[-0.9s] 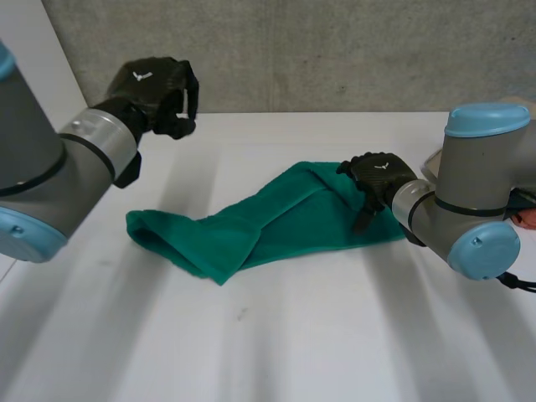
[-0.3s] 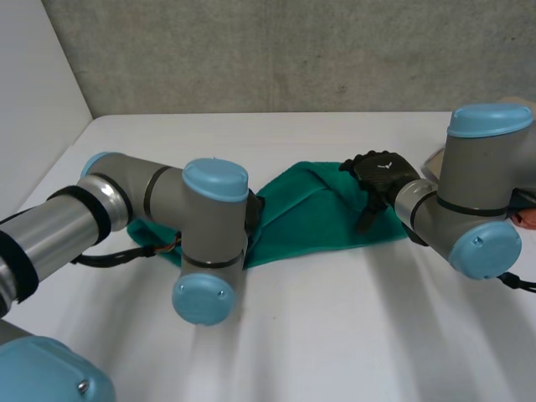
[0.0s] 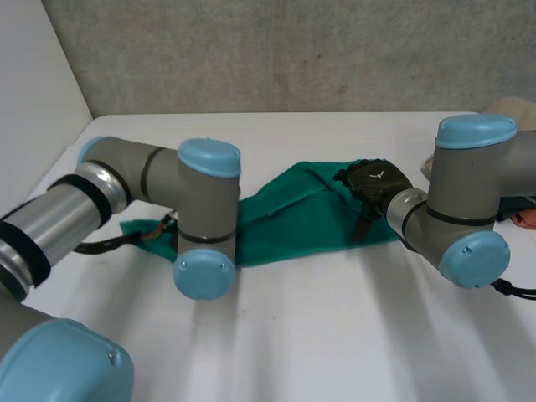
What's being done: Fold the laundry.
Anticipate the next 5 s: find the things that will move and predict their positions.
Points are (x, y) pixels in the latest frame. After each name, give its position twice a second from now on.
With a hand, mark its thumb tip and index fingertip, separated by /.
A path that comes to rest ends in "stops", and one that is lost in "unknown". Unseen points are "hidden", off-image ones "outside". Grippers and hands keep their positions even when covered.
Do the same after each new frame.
green towel: (273, 218) (254, 217) (218, 231) (230, 240) (243, 250) (255, 226) (268, 202) (272, 188) (272, 181) (276, 195) (274, 187)
left robot hand: (219, 234)/(229, 216) (207, 189)/(221, 169) (193, 189)/(207, 164) (181, 213)/(193, 192) (170, 237)/(179, 220) (165, 236)/(174, 219) (160, 234)/(168, 217) (154, 233)/(161, 216) (148, 233)/(153, 216) (96, 185)/(106, 171) (119, 189)/(132, 176)
right robot hand: (355, 239)/(335, 178) (332, 226)/(324, 166) (305, 219)/(312, 171) (361, 218)/(353, 180) (418, 217)/(394, 188) (403, 223)/(383, 196) (389, 229)/(371, 205) (390, 216)/(378, 196) (403, 190)/(397, 176) (441, 231)/(423, 212) (441, 234)/(425, 222)

